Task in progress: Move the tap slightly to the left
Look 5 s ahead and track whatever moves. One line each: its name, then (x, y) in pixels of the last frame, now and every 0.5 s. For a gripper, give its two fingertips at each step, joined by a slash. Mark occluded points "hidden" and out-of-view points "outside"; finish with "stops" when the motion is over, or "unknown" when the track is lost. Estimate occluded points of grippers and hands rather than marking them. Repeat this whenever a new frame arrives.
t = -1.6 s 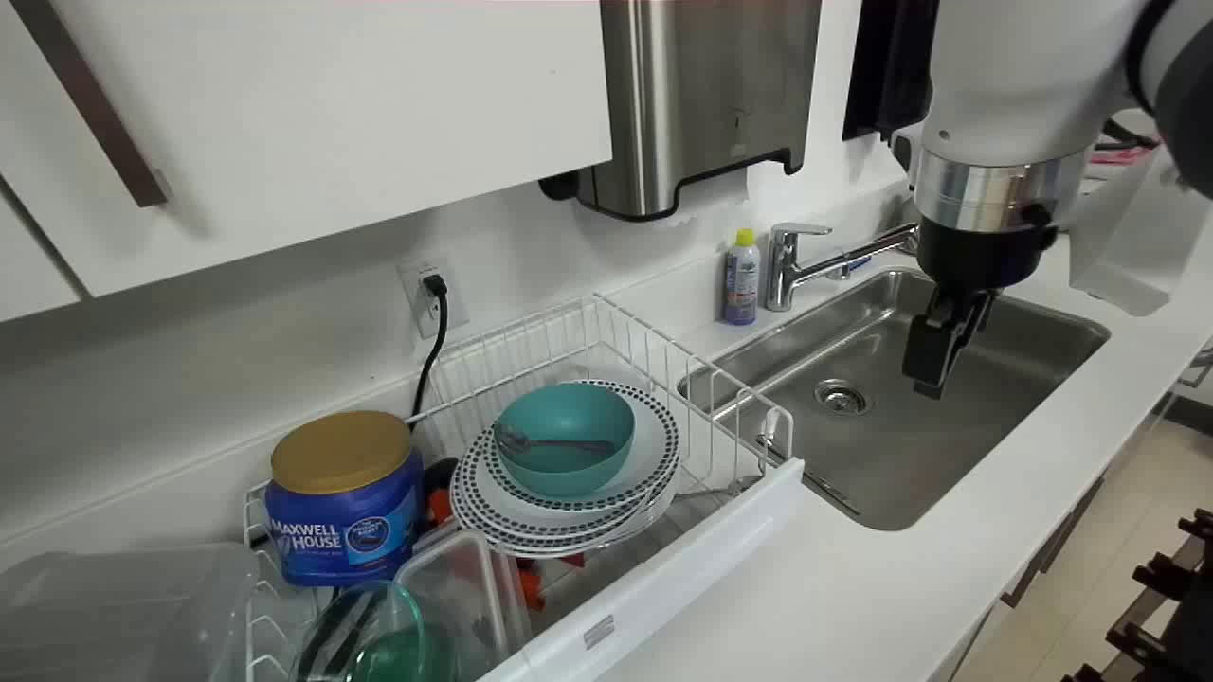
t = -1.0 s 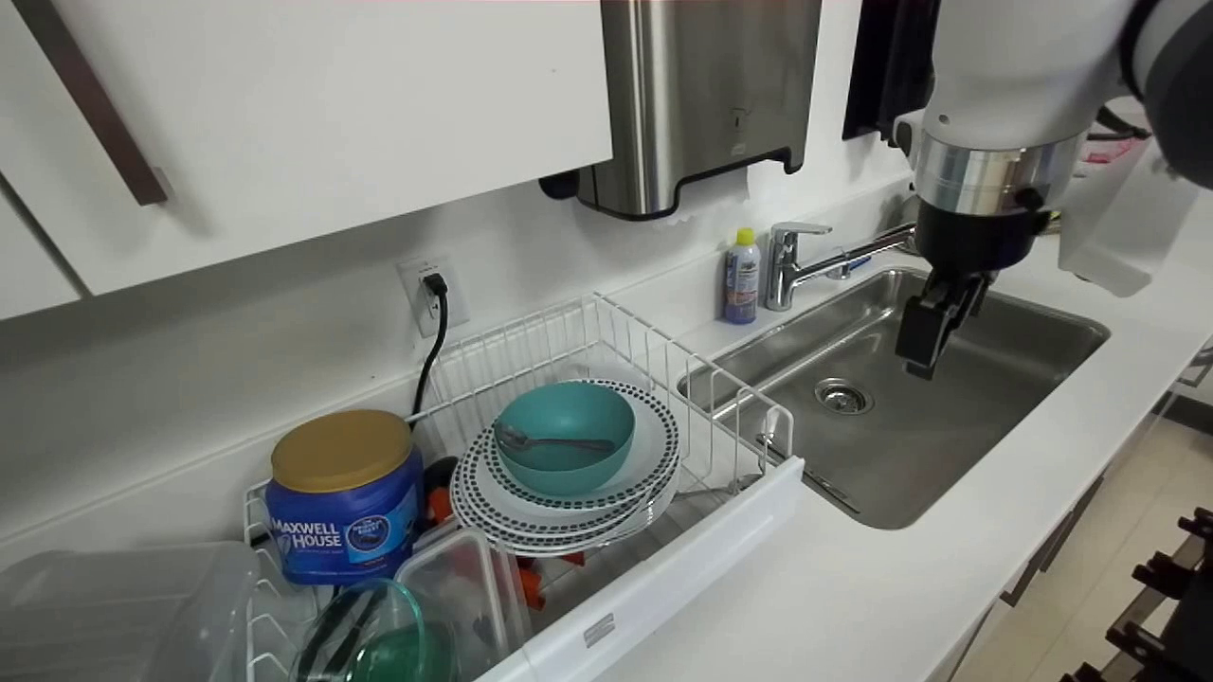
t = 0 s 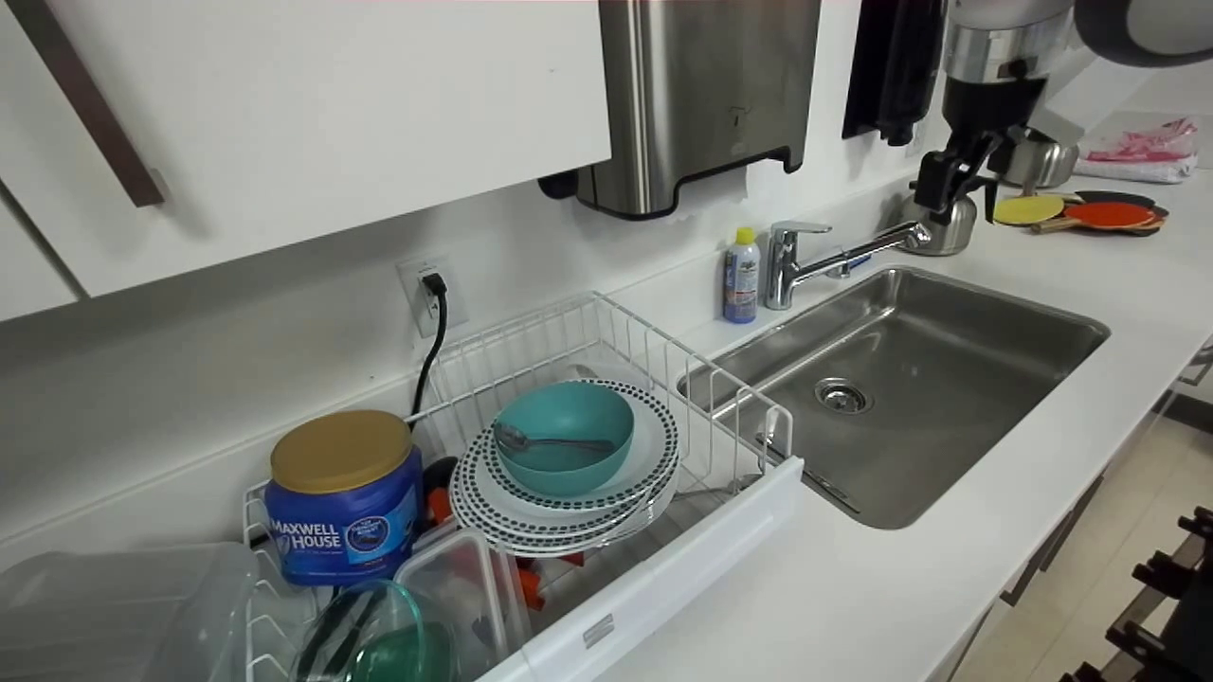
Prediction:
gripper: (990, 173)/(938, 220) (995, 141)/(954, 191) (960, 153)/(946, 197) (944, 167)/(933, 208) (933, 155)/(929, 194) (918, 167)/(927, 194) (899, 203)/(907, 227) (893, 211)/(898, 234) (890, 213)/(897, 236) (884, 212)/(895, 234) (882, 223)/(894, 245)

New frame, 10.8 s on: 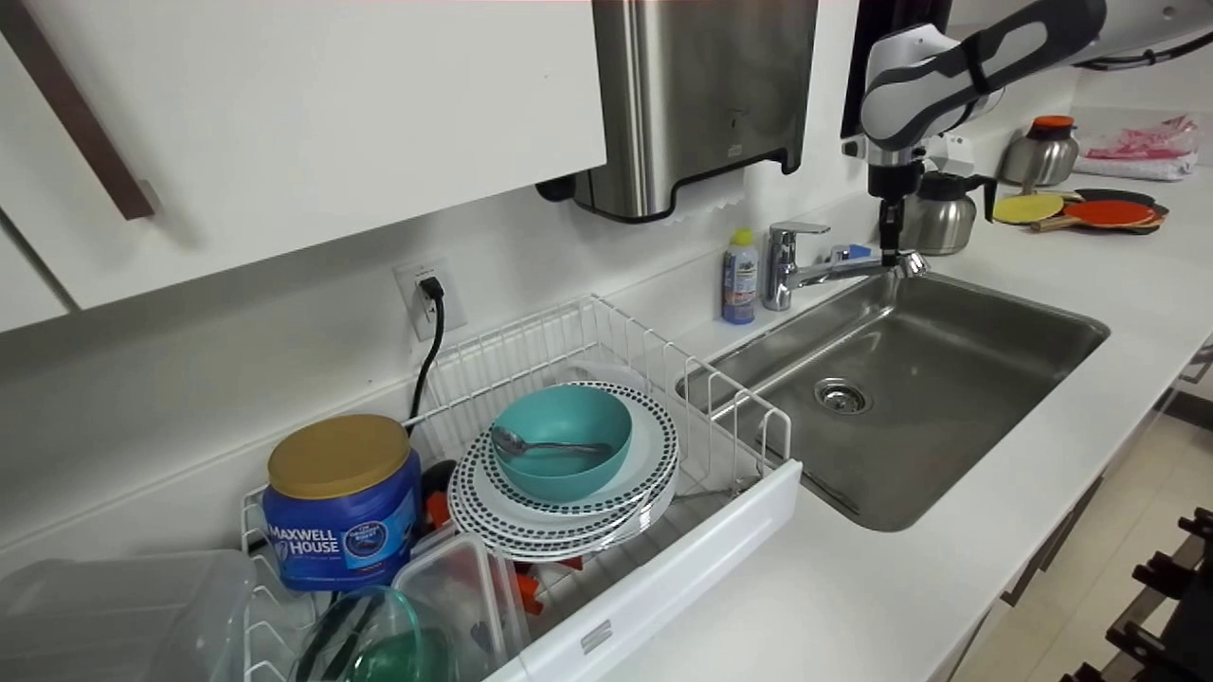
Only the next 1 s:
gripper: (888, 253)/(888, 264) (874, 260)/(874, 269) (843, 271)/(845, 281)

